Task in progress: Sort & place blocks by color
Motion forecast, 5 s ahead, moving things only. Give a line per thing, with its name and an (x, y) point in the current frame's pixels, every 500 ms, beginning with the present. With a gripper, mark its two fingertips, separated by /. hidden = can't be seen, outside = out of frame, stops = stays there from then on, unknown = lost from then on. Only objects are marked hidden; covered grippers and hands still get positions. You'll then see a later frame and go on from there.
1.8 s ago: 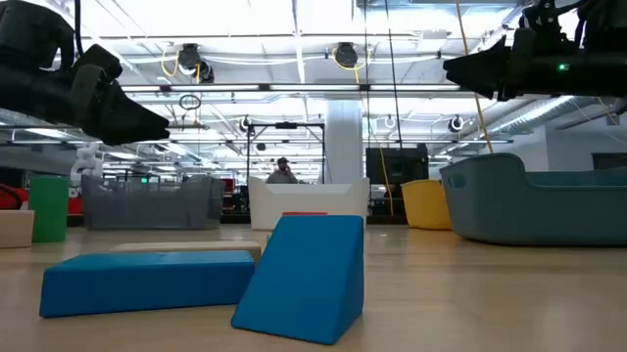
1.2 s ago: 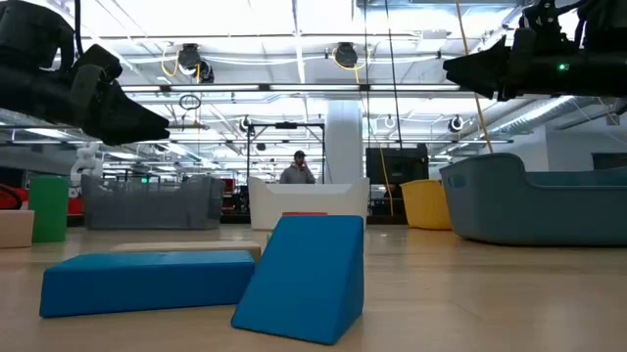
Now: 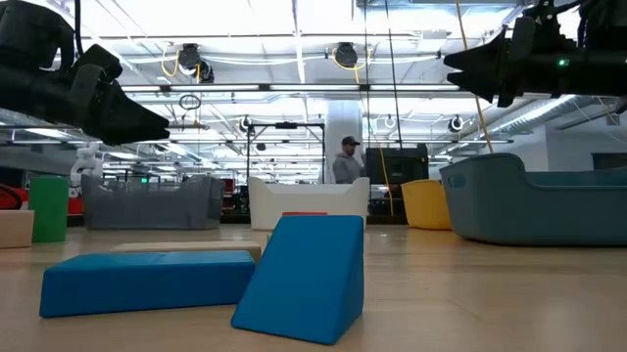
robot's right gripper: (446, 74)/(449, 88) (447, 67)/(450, 90) (449, 61)/(450, 87) (452, 22)/(446, 57) (432, 12)/(424, 51) outside/(457, 25) outside outside outside outside outside

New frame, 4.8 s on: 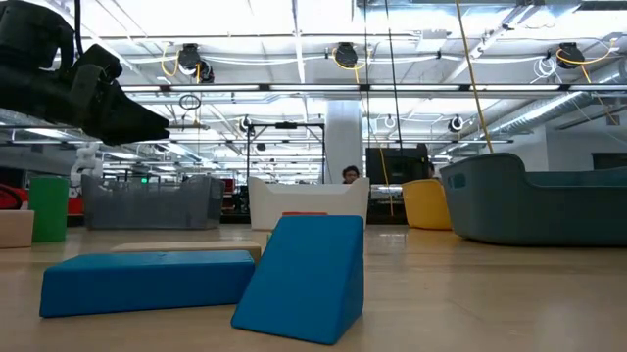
flat wooden plank: hidden hidden hidden hidden (505, 37) (458, 90) (456, 156) hidden hidden hidden hidden
robot's right gripper: outside outside outside outside (464, 12)/(464, 13) (445, 90)/(450, 86) (455, 163)/(462, 160) (454, 172)/(466, 170) (422, 124)/(434, 137) outside/(444, 45) outside

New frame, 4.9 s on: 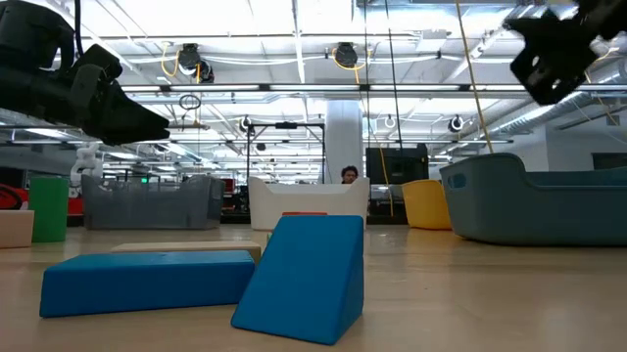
red block: hidden hidden hidden hidden hidden hidden hidden (554, 42) (545, 139) hidden hidden
robot's left gripper: (170, 135)/(169, 125) (170, 135)/(169, 125) (170, 135)/(169, 126) (170, 135)/(169, 125) (170, 135)/(169, 125) (170, 135)/(169, 125) (170, 135)/(169, 125) (170, 135)/(169, 125) (170, 135)/(169, 125) (175, 110)/(176, 86) (175, 110)/(176, 87)
robot's right gripper: outside/(511, 13) outside/(573, 63) outside outside outside outside outside (519, 41)/(508, 53) (526, 139)/(523, 144) (540, 192)/(540, 196) (522, 185)/(524, 193)

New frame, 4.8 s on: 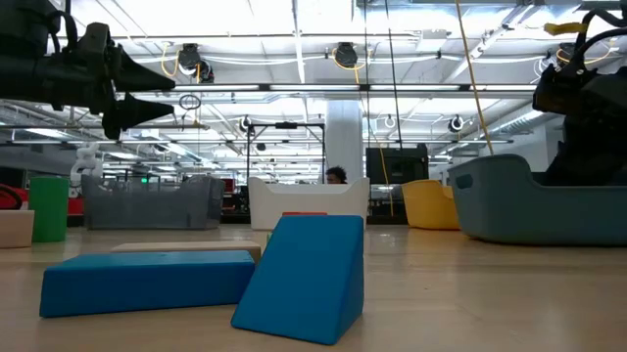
robot's left gripper: (175, 110)/(176, 86) (175, 103)/(176, 77) (174, 96)/(176, 67) (185, 101)/(182, 68) (193, 62)/(183, 29) (193, 61)/(184, 33) (199, 69)/(192, 37) (223, 107)/(221, 83) (166, 153)/(168, 121) (126, 177)/(135, 147) (100, 198)/(113, 181)
robot's right gripper: (530, 191)/(531, 196) (514, 180)/(516, 190) (504, 152)/(506, 169) (468, 30)/(461, 59) outside/(451, 18) outside/(451, 20) (453, 1)/(451, 28) (452, 7)/(450, 33) stops

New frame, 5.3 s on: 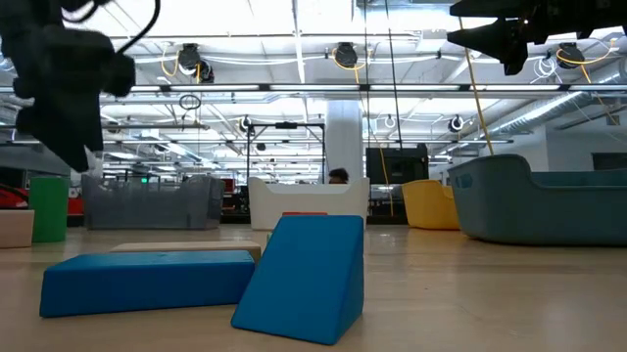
green cylinder block: (48, 209) (48, 209) (48, 209) (68, 200) (89, 191) (145, 150) (155, 158) (166, 192) (170, 202) (173, 206) (173, 207)
robot's left gripper: (85, 170)/(98, 151) (55, 192)/(71, 182) (50, 205)/(72, 199) (52, 204)/(64, 201) (67, 198)/(78, 195) (161, 135)/(169, 132) (159, 151)/(169, 153) (167, 187)/(177, 189) (181, 201)/(192, 203) (175, 200)/(191, 204) (163, 164)/(180, 160)

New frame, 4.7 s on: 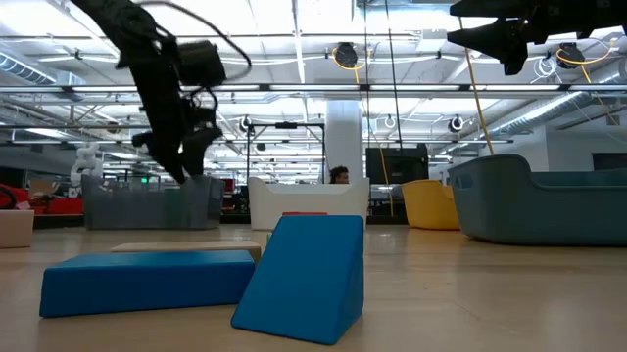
rectangular wooden block: (15, 229) (15, 229) (15, 229) (15, 229) (15, 229) (18, 228) (39, 218) (101, 183) (207, 114) (236, 90) (245, 90)
robot's left gripper: (185, 181)/(202, 183) (146, 155)/(162, 143) (41, 175)/(63, 160) outside outside outside outside (76, 210)/(80, 198) (208, 129)/(213, 116) (231, 114)/(236, 102) (250, 100)/(254, 91)

